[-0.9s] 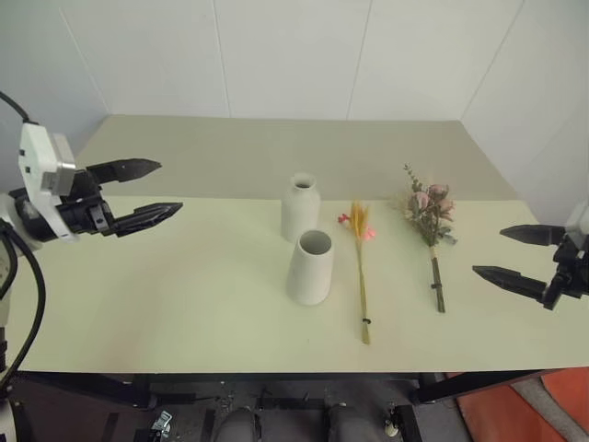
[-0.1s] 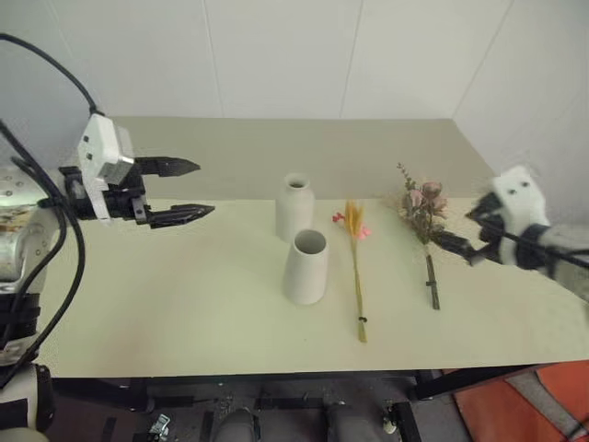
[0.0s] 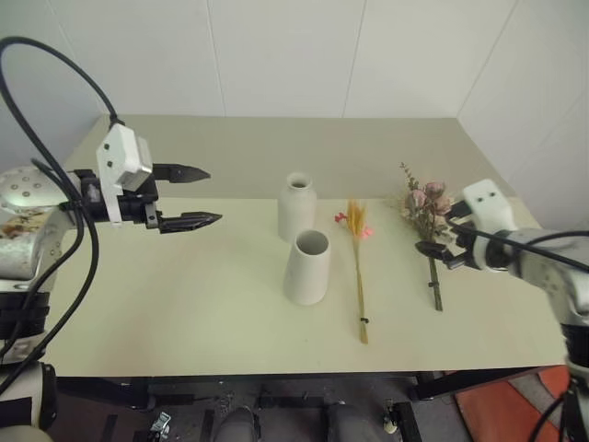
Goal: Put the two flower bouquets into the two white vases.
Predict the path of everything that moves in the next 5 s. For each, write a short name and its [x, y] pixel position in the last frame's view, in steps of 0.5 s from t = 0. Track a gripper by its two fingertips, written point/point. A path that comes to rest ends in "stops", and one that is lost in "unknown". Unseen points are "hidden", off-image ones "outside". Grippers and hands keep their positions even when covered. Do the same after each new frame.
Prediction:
pink rose bouquet: [427, 229] [419, 228] [410, 225] [416, 85] [378, 41] [340, 54] [318, 59] [320, 80] [309, 126] [305, 142] [306, 144]
yellow wheat bouquet: [357, 262] [355, 262] [350, 262] stops
left gripper: [211, 176]/[223, 215] [208, 183]/[221, 222] [202, 187]/[218, 226] [151, 181]/[175, 216] [141, 179]/[167, 213] [148, 179]/[174, 215] [150, 179]/[176, 214] [150, 178]/[176, 213] [152, 173]/[178, 209] [155, 173]/[181, 209] [164, 176]/[187, 212]
right gripper: [415, 245]/[444, 217] [415, 246]/[432, 224] [412, 243]/[421, 234] [393, 110]/[401, 111] [348, 65]/[355, 71] [312, 89]/[320, 92] [293, 99]/[302, 102] [276, 113]/[303, 112] [271, 148]/[315, 134] [330, 185]/[359, 158] [353, 246]/[379, 226]

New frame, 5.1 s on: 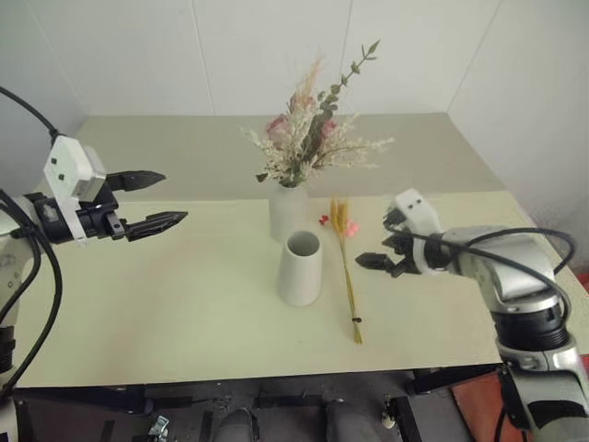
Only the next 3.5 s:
yellow wheat bouquet: [345, 262] [350, 262] [425, 178] [500, 94] [442, 71] [372, 92] [354, 148] [351, 210]
left gripper: [166, 177]/[189, 213] [178, 185]/[197, 221] [178, 182]/[198, 218] [178, 179]/[198, 215] [158, 208]/[171, 247] [142, 233]/[150, 277] [141, 232]/[149, 277] [139, 228]/[147, 274]
right gripper: [355, 260]/[381, 242] [332, 276]/[357, 262] [407, 189]/[426, 184] [481, 101]/[494, 106] [420, 88]/[430, 94] [342, 131]/[352, 135] [319, 180]/[333, 173] [306, 218]/[328, 196]

